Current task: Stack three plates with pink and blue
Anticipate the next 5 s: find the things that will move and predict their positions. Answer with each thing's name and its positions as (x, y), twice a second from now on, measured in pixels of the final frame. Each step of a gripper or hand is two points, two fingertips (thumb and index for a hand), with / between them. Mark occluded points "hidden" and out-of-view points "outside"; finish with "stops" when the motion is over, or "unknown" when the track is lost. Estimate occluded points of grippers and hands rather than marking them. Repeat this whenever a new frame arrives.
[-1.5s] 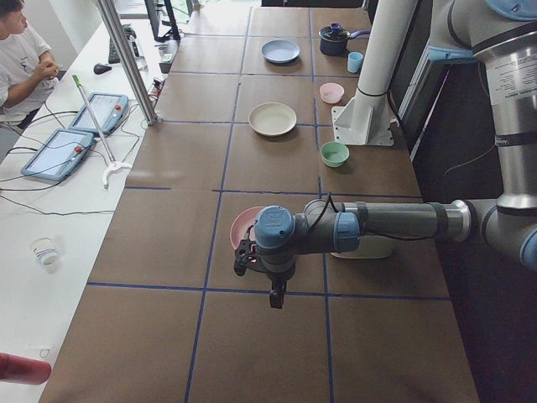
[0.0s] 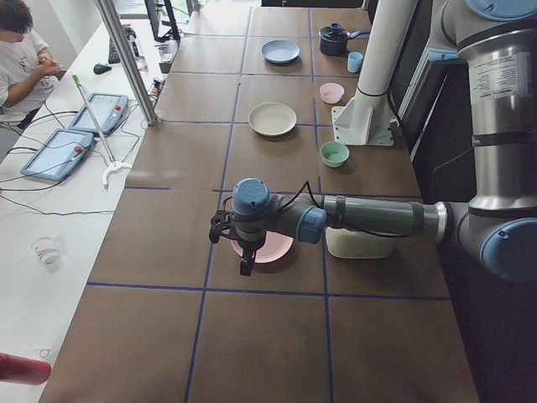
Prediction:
pink plate: (262, 235) (262, 235) (262, 235) (262, 235) (264, 226) (266, 216) (263, 189) (256, 146) (260, 133) (265, 127) (270, 120)
human hand on the left: (55, 63)/(60, 67) (54, 63)/(59, 67) (54, 63)/(59, 68) (54, 63)/(59, 68) outside outside outside outside outside outside (53, 50)/(50, 46)
human hand on the right: (55, 61)/(61, 66) (55, 62)/(61, 68) (56, 63)/(61, 70) (56, 65)/(61, 71) outside outside outside outside outside outside (55, 89)/(51, 95)
robot's left gripper: (248, 271)/(255, 244) (253, 272)/(255, 247) (258, 270)/(259, 249) (260, 267)/(260, 254) (261, 265)/(261, 257) (266, 248)/(267, 247) (257, 209)/(257, 208) (257, 161)/(257, 160) (276, 131)/(276, 130) stops

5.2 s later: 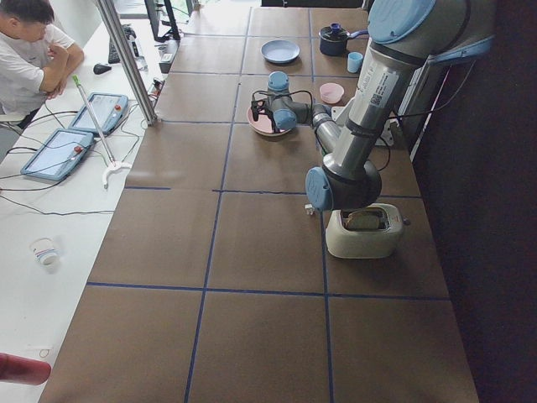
blue plate: (280, 51) (280, 51) (280, 51) (280, 51) (280, 51) (281, 51) (281, 52) (282, 52) (273, 57) (262, 65) (265, 82)
robot's left gripper: (276, 135)/(274, 125) (266, 153)/(267, 135) (250, 214)/(257, 192) (264, 275)/(272, 247) (285, 294)/(289, 263) stops
robot's right gripper: (287, 3)/outside (285, 2)/outside (283, 3)/outside (280, 6)/outside (279, 20)/(280, 13) (281, 36)/(282, 31) (283, 41)/(283, 37) (282, 40)/(282, 40) (274, 42)/(274, 42) (264, 62)/(264, 62) (270, 89)/(271, 89)

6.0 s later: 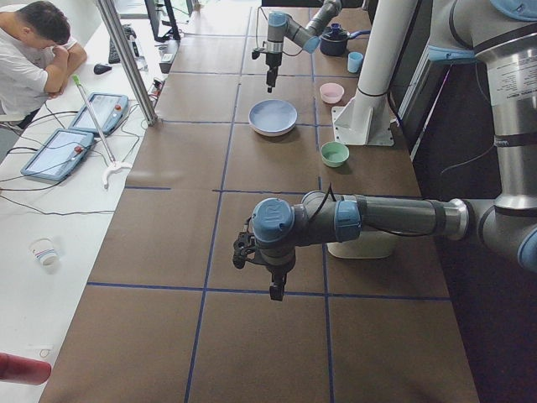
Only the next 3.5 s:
robot's right gripper: (267, 88)/(271, 82) (252, 57)/(253, 49) (257, 20)/(254, 12) (276, 2)/outside (280, 1)/outside stops

